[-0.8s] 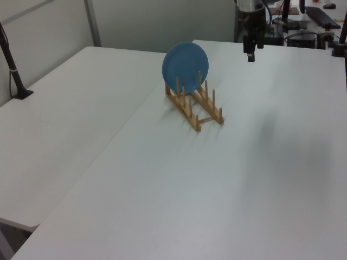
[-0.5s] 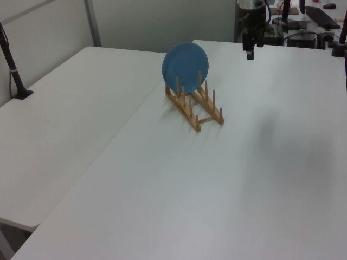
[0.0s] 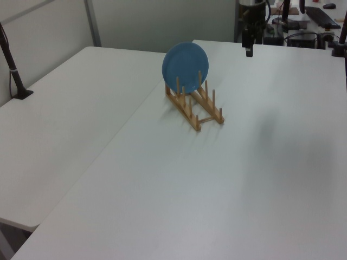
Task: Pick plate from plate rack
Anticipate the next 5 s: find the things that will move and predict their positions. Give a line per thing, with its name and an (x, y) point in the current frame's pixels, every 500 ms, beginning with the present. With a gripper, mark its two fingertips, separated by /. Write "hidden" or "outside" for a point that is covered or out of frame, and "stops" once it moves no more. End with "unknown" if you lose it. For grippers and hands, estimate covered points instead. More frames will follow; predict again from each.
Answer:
blue plate: (185, 68) (185, 68) (185, 68) (185, 68) (185, 68) (185, 68) (185, 68) (185, 68) (182, 61) (177, 41) (177, 31)
gripper: (259, 45)/(250, 56) (252, 43)/(243, 54) (227, 38)/(218, 49) (208, 35)/(202, 48) (204, 40)/(200, 52) (201, 41)/(197, 51) (198, 43)/(196, 51) (195, 46)/(193, 50) (193, 43)/(193, 45) (194, 22)/(193, 23) (195, 12)/(194, 13)

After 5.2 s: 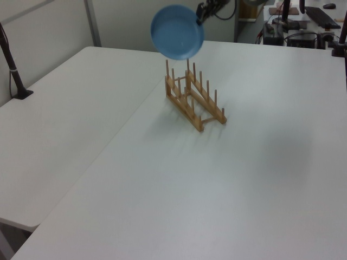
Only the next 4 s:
blue plate: (177, 32) (214, 69) (249, 88) (256, 110) (260, 121) (262, 123) stops
gripper: (200, 25)/(199, 25) (228, 59)/(228, 59) (261, 75)/(260, 75) (260, 94)/(259, 95) (257, 104)/(257, 105) (259, 106)/(261, 110) (254, 92)/(255, 101) (263, 55)/(261, 65) (268, 46)/(260, 58)

